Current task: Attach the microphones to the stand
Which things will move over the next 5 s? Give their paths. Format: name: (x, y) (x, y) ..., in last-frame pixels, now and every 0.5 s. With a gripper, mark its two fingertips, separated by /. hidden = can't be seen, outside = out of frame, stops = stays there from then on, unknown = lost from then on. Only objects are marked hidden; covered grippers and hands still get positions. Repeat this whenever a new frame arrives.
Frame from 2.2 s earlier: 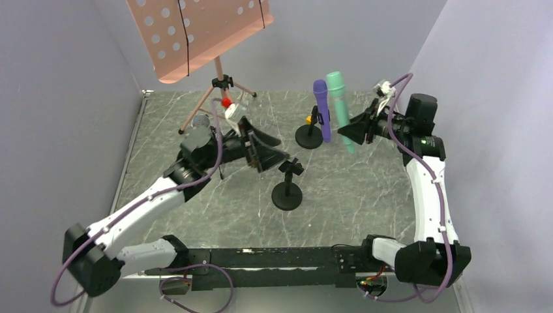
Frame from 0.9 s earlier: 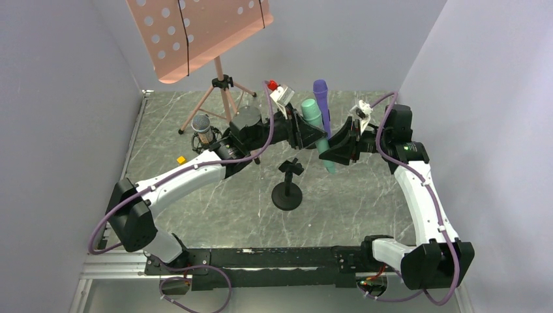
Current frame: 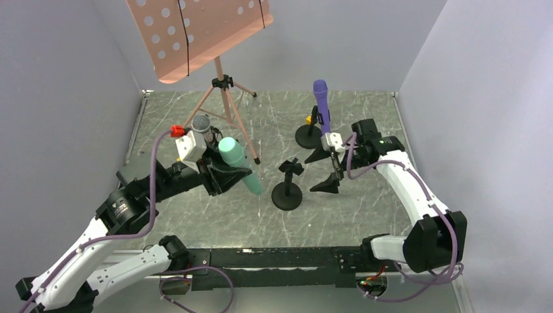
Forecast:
green microphone: (240, 165) (233, 188) (233, 188) (233, 188) (236, 188) (242, 184) (247, 180) (253, 174) (260, 162) (266, 150) (272, 145)
robot's left gripper: (247, 157)/(252, 167) (239, 182)/(245, 190) (238, 181)/(243, 190) (237, 183)/(242, 191) (240, 181)/(246, 189) (245, 176)/(251, 184) (249, 172)/(255, 180) (254, 166)/(260, 174) (261, 143)/(267, 152) (267, 137)/(273, 145) (277, 139)/(281, 147)
robot's right gripper: (310, 189)/(305, 163) (291, 178)/(287, 154) (286, 173)/(280, 149) (281, 167)/(278, 155) (278, 165)/(278, 154) (295, 163)/(295, 139) (291, 173)/(286, 151) (287, 173)/(283, 156) (287, 174)/(284, 158) stops

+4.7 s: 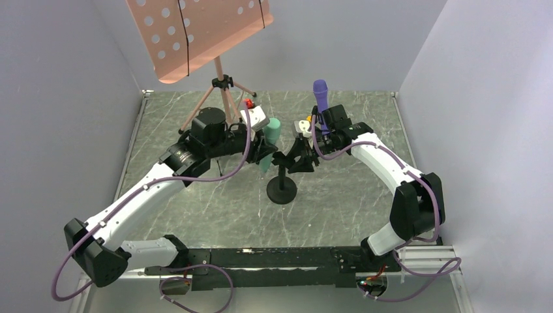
green microphone: (270, 144) (273, 146) (275, 148) (264, 154) (247, 173) (238, 183) (236, 186) (237, 187) (239, 184) (243, 178) (248, 173)
robot's left gripper: (272, 139)/(277, 148) (279, 140)/(283, 149) (281, 142)/(284, 151) (270, 148)/(274, 158) (249, 168)/(254, 177) (243, 176)/(247, 185) (241, 178)/(246, 187) (242, 179)/(246, 188) (242, 181)/(246, 189) (243, 179)/(248, 188) (251, 168)/(256, 176)
robot's right gripper: (287, 171)/(285, 160) (288, 171)/(286, 160) (288, 172)/(286, 161) (291, 176)/(288, 156) (286, 166)/(284, 145) (275, 166)/(274, 155) (275, 163)/(275, 159) (274, 163)/(273, 158) (272, 164)/(271, 159) (275, 171)/(273, 158) (296, 169)/(296, 146)

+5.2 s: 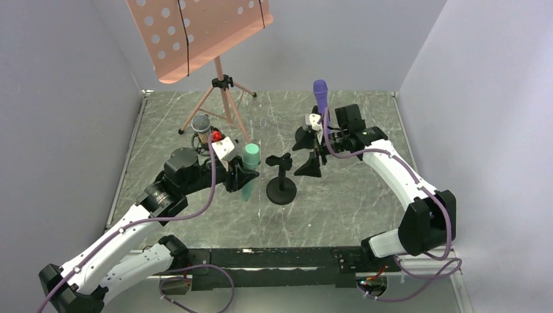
green microphone: (249, 171) (250, 167) (250, 163) (256, 156) (268, 149) (272, 150) (272, 153) stops
robot's left gripper: (253, 164)/(259, 172) (253, 160)/(258, 168) (251, 157)/(257, 165) (259, 143)/(264, 151) (273, 140)/(278, 148) (277, 144)/(281, 152) (277, 146)/(281, 154) (278, 149)/(281, 156) (278, 149)/(283, 158) (269, 145)/(281, 163) (225, 153)/(244, 174)
robot's right gripper: (294, 173)/(292, 150) (284, 176)/(280, 154) (284, 172)/(281, 159) (284, 171)/(283, 163) (285, 171)/(283, 163) (285, 171)/(283, 163) (284, 171)/(283, 163) (284, 171)/(283, 163) (285, 180)/(280, 159) (286, 181)/(281, 159) (283, 176)/(277, 154)

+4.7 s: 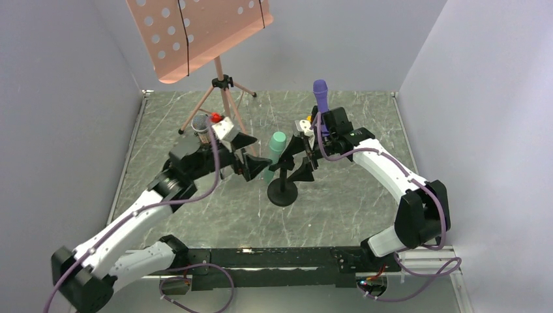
green microphone: (274, 156) (274, 156) (274, 156) (274, 156) (274, 156) (274, 156) (277, 122) (278, 91) (272, 100) (269, 105) (269, 105)
black round-base microphone stand: (282, 182) (282, 182) (282, 182) (282, 182) (282, 182) (282, 181) (280, 153) (276, 126) stops
robot's left gripper: (256, 140)/(271, 160) (217, 166)/(236, 185) (228, 172)/(244, 192) (259, 160)/(270, 184) (269, 151)/(278, 174) (274, 156)/(278, 167) (275, 116)/(282, 124) (275, 97)/(283, 103) (263, 104)/(281, 116) (263, 100)/(281, 114) (230, 113)/(250, 131)
robot's right gripper: (286, 180)/(281, 158) (280, 175)/(274, 154) (278, 174)/(272, 153) (295, 174)/(291, 148) (297, 176)/(292, 150) (299, 174)/(295, 149) (306, 171)/(304, 146) (312, 167)/(311, 141) (314, 166)/(313, 141) (319, 162)/(320, 138) (361, 124)/(385, 115)

